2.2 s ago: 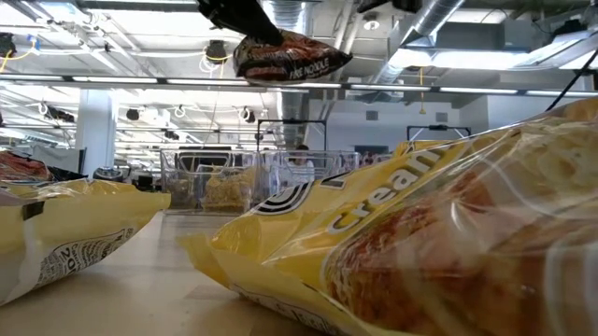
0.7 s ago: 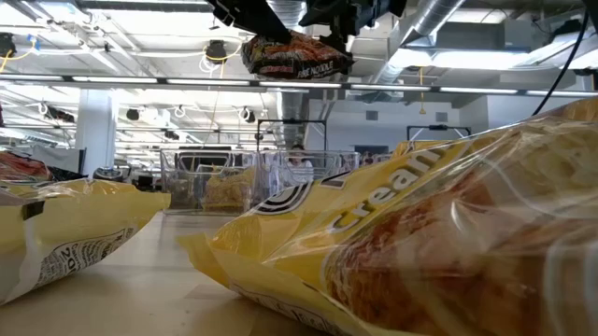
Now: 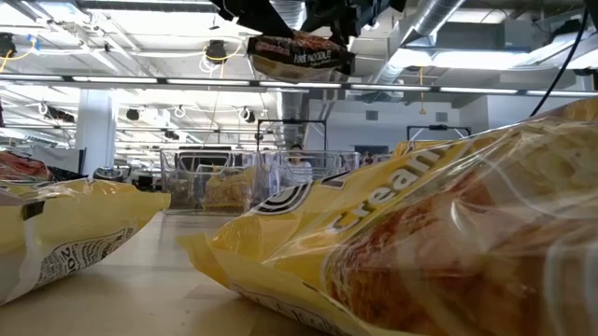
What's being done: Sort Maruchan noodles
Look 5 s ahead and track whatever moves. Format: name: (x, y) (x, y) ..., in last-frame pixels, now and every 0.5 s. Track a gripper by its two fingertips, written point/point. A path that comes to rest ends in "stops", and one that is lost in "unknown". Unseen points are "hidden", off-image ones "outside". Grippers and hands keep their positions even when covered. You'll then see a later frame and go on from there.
black and red Fire Noodle packet: (299, 56) (297, 55) (298, 48) (297, 44) (297, 45) (300, 68) (303, 91) (309, 108) (310, 125) (307, 144) (303, 168)
robot's left gripper: (292, 33)/(292, 33) (290, 31)/(290, 31) (293, 26)/(293, 26) (294, 25)/(294, 25) (295, 25)/(295, 25) (297, 29)/(302, 27) outside (258, 2)/outside (254, 11)/(262, 10) (250, 20)/(257, 21) (250, 20)/(258, 21)
robot's right gripper: (301, 32)/(306, 60) (305, 31)/(309, 60) (301, 25)/(304, 56) (299, 37)/(300, 39) (299, 44)/(299, 45) (300, 49)/(301, 49) (307, 68)/(307, 69) (314, 75)/(314, 76) (310, 97)/(310, 97) (308, 119)/(308, 119) (300, 143)/(300, 143)

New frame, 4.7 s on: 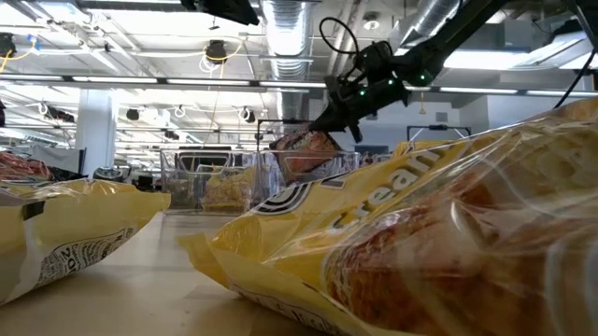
black and red Fire Noodle packet: (306, 152) (303, 170) (303, 175) (304, 177) (305, 179) stops
robot's left gripper: (250, 20)/(258, 21) (250, 21)/(258, 21) (249, 25)/(256, 26) (248, 27)/(255, 28) (247, 29)/(255, 30) (248, 28)/(255, 29) (246, 17)/(253, 17) (234, 0)/outside (221, 2)/outside (206, 15)/(207, 1) (194, 26)/(193, 12)
robot's right gripper: (307, 127)/(307, 127) (301, 144)/(302, 144) (306, 151)/(308, 153) (309, 157)/(316, 161) (309, 157)/(320, 163) (316, 137)/(327, 144) (323, 75)/(331, 88) (341, 19)/(344, 39) outside/(341, 4) outside/(342, 19) (359, 64)/(367, 91)

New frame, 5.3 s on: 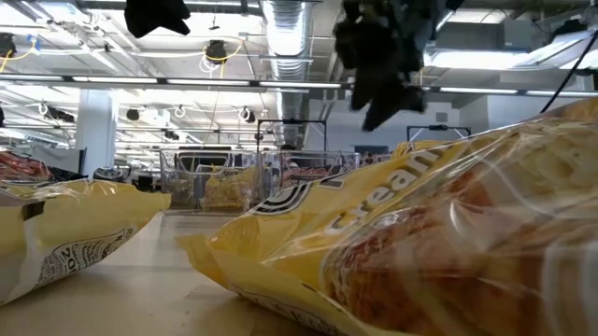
light blue ramen packet: hidden hidden hidden hidden hidden hidden (367, 114) (387, 100) hidden hidden hidden
robot's left gripper: (188, 31)/(188, 18) (183, 36)/(183, 24) (180, 42)/(180, 30) (179, 43)/(179, 30) (179, 43)/(179, 31) (178, 43)/(178, 31) (178, 44)/(178, 31) (181, 47)/(182, 37) (183, 49)/(184, 40) (184, 50)/(187, 43) (184, 51)/(188, 43)
robot's right gripper: (361, 114)/(374, 134) (377, 158)/(390, 170) (367, 176)/(380, 182) (371, 211)/(383, 211) (382, 213)/(382, 213) (386, 160)/(386, 160) (380, 84)/(380, 84) (399, 81)/(399, 81) (406, 116)/(406, 116) (407, 153)/(407, 153) (408, 173)/(407, 172)

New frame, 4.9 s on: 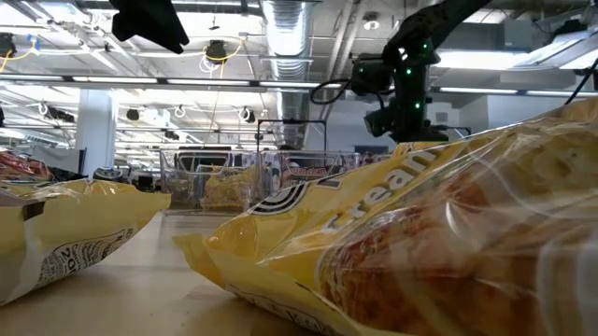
robot's right gripper: (407, 170)/(407, 169) (406, 175)/(404, 172) (408, 173)/(405, 166) (406, 150)/(406, 146) (404, 141)/(405, 147) (409, 180)/(412, 185) (404, 198)/(407, 198) (401, 197)/(403, 196) (402, 184)/(404, 183) (384, 147)/(386, 148) (372, 105)/(375, 107)

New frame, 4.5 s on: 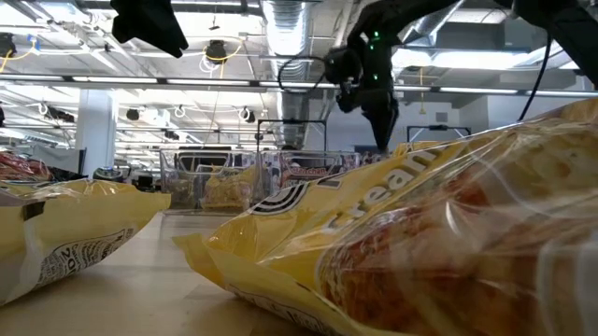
robot's left gripper: (183, 55)/(187, 48) (181, 54)/(184, 45) (162, 64)/(163, 55) (154, 59)/(153, 48) (158, 53)/(156, 33) outside outside (108, 43)/outside (44, 125)/outside (34, 197)/outside (15, 237)/outside
robot's right gripper: (384, 147)/(386, 148) (372, 105)/(375, 107) (360, 75)/(365, 79) (355, 33)/(360, 41) (354, 2)/(360, 14) outside/(360, 9) (354, 5)/(359, 16) stops

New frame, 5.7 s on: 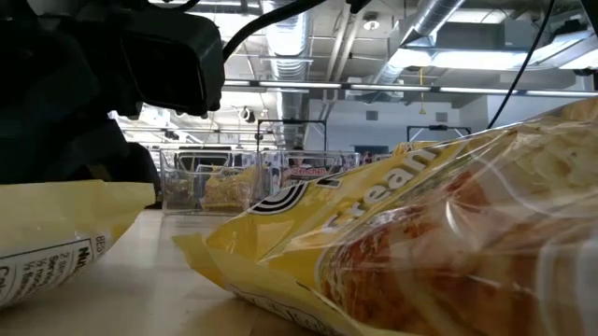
yellow ramen packet: (49, 235) (75, 170) (110, 175) (170, 160) (200, 124) (218, 114) (228, 122) (228, 150) (226, 183) (225, 189) (225, 189)
robot's left gripper: outside (86, 104)/(85, 104) (151, 110)/(150, 110) (191, 111)/(191, 111) (209, 85)/(209, 85) (227, 82)/(227, 82) (233, 98)/(233, 98) (235, 127)/(235, 127) (236, 140)/(236, 140) (247, 115)/(247, 115) (243, 70)/(243, 70)
robot's right gripper: (353, 6)/(357, 16) (352, 6)/(357, 16) (346, 9)/(351, 18) (346, 9)/(351, 19) (346, 12)/(352, 21) (349, 28)/(356, 34) (355, 48)/(362, 51) (362, 59)/(368, 61) (365, 61)/(370, 63) (367, 61)/(372, 63) (361, 31)/(365, 39)

